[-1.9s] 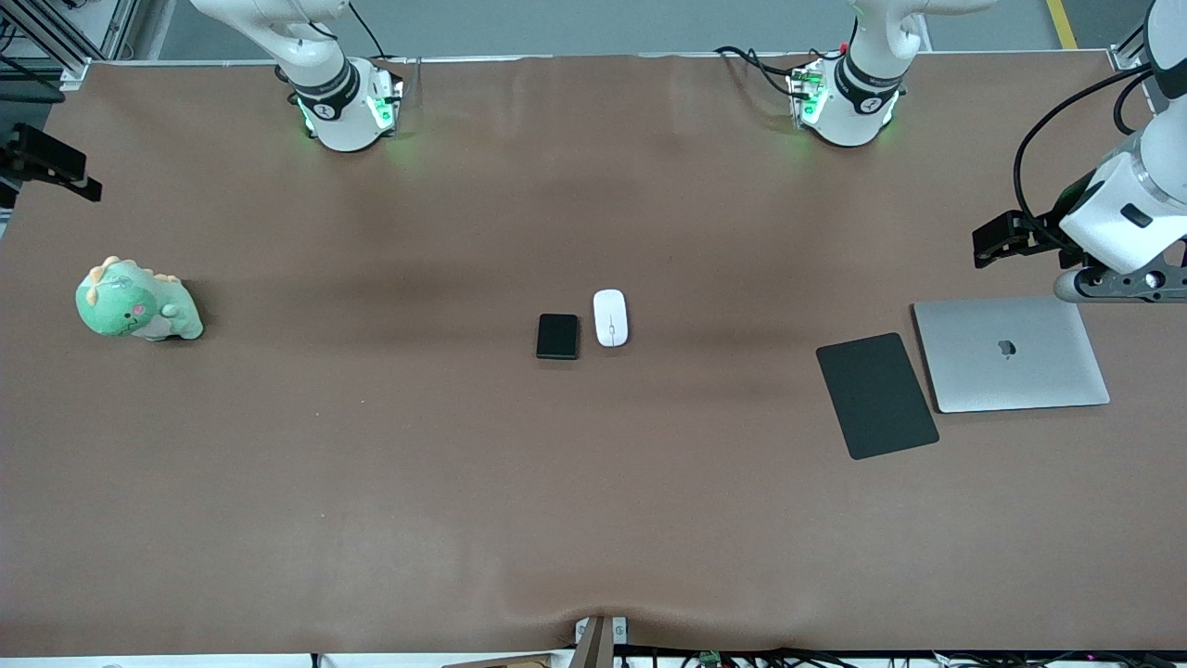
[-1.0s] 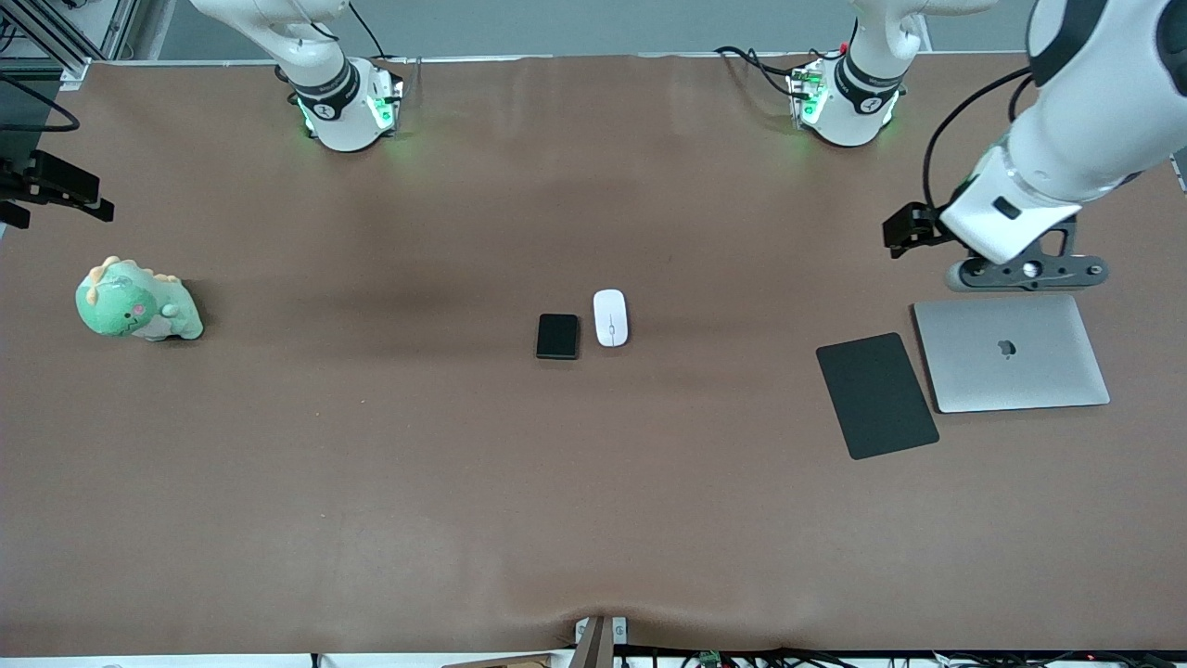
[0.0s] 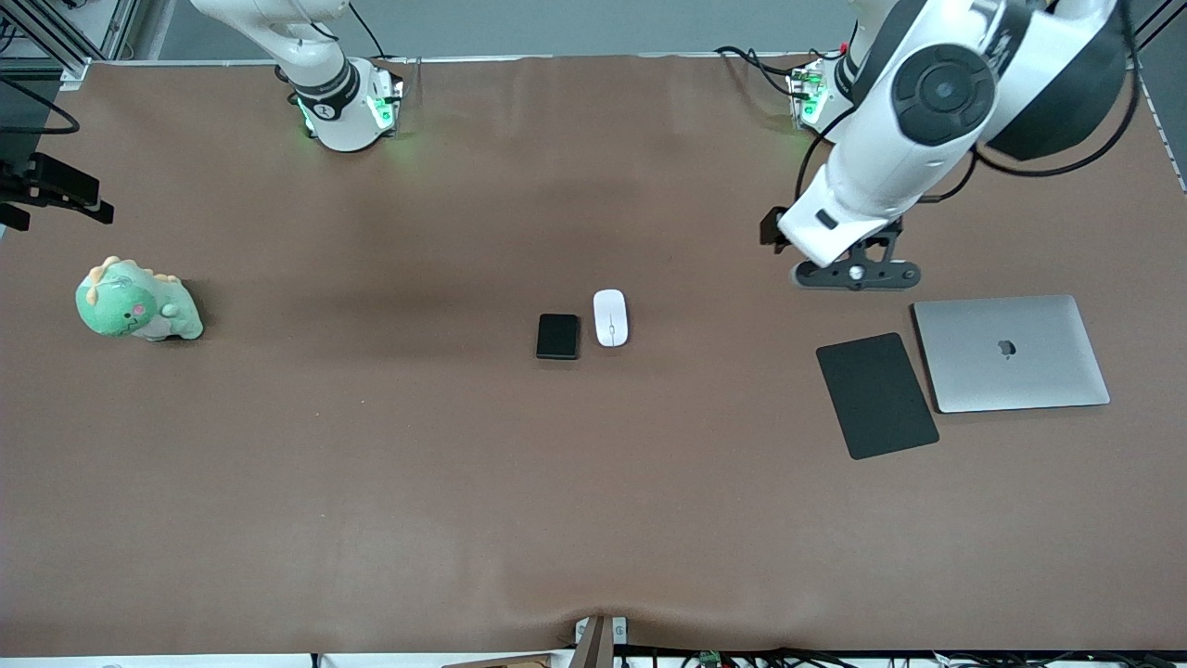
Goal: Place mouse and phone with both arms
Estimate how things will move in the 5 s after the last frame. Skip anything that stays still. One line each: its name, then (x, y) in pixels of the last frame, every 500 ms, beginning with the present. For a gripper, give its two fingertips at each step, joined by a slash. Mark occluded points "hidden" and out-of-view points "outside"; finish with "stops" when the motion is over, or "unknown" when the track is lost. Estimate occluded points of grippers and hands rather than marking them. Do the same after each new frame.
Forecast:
robot's left gripper: (779, 248)/(848, 248) (740, 284)/(804, 284) (677, 288)/(736, 287) (649, 289)/(706, 289) (621, 297)/(673, 294) (594, 303)/(642, 297) (590, 312)/(636, 307) (591, 318)/(637, 313) (600, 322)/(629, 319) (601, 328)/(631, 325) (626, 347)/(657, 341)
robot's right gripper: (32, 223)/(109, 217) (35, 226)/(112, 220) (35, 226)/(112, 220) (36, 224)/(111, 219) (54, 224)/(122, 222) (58, 226)/(126, 223) (98, 243)/(163, 235) (140, 255)/(203, 243) (207, 283)/(270, 269) (294, 303)/(356, 289) (359, 312)/(420, 297)

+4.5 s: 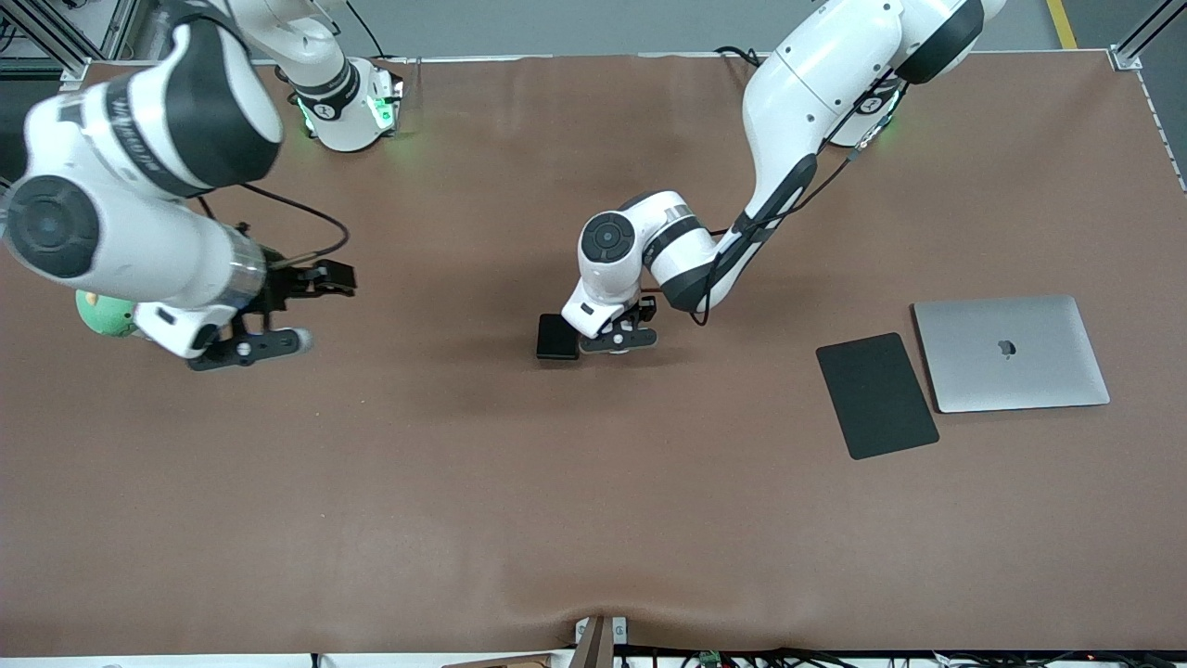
white computer mouse: hidden hidden hidden hidden hidden (881, 390) (885, 403) (889, 416) stops
robot's left gripper: (601, 327)/(630, 324) (620, 343)/(650, 338) (696, 373)/(729, 365) (817, 390)/(853, 384) (857, 389)/(892, 385) (869, 395)/(902, 391) (874, 415)/(906, 413) (871, 423)/(913, 421) (894, 443)/(949, 440) (898, 416)/(954, 411) (886, 367)/(945, 365)
robot's right gripper: (286, 302)/(349, 289) (351, 311)/(413, 296) (429, 334)/(485, 320) (489, 341)/(542, 333) (522, 338)/(571, 334) (531, 332)/(578, 331) (537, 335)/(580, 336) (521, 333)/(559, 336) (450, 345)/(491, 351) (375, 344)/(416, 352) (301, 336)/(339, 338)

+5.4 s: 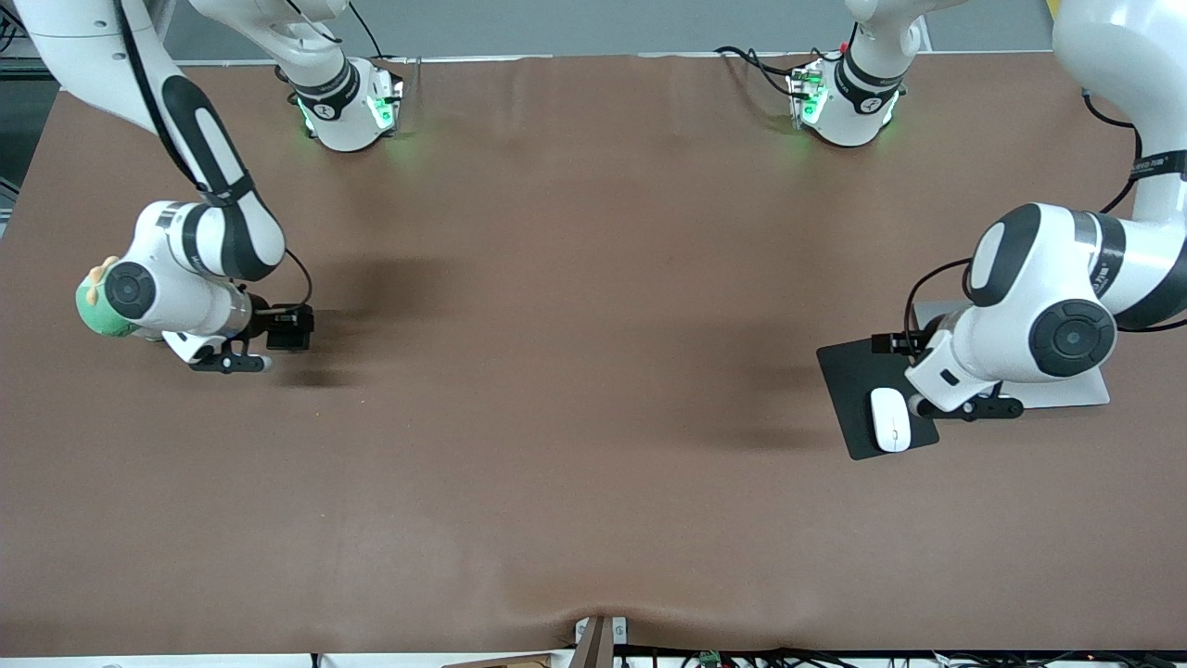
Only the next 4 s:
robot's left gripper: (885, 344)/(945, 342) (915, 296)/(981, 301) (979, 235)/(1059, 245) (996, 210)/(1081, 221) (1000, 206)/(1084, 212) (998, 212)/(1081, 218) (991, 251)/(1068, 255) stops
robot's right gripper: (269, 325)/(306, 325) (251, 319)/(287, 318) (254, 315)/(297, 314) (227, 327)/(274, 322) (157, 344)/(212, 337) (77, 320)/(146, 313) (34, 261)/(114, 261) (46, 205)/(126, 204) (58, 195)/(136, 193)

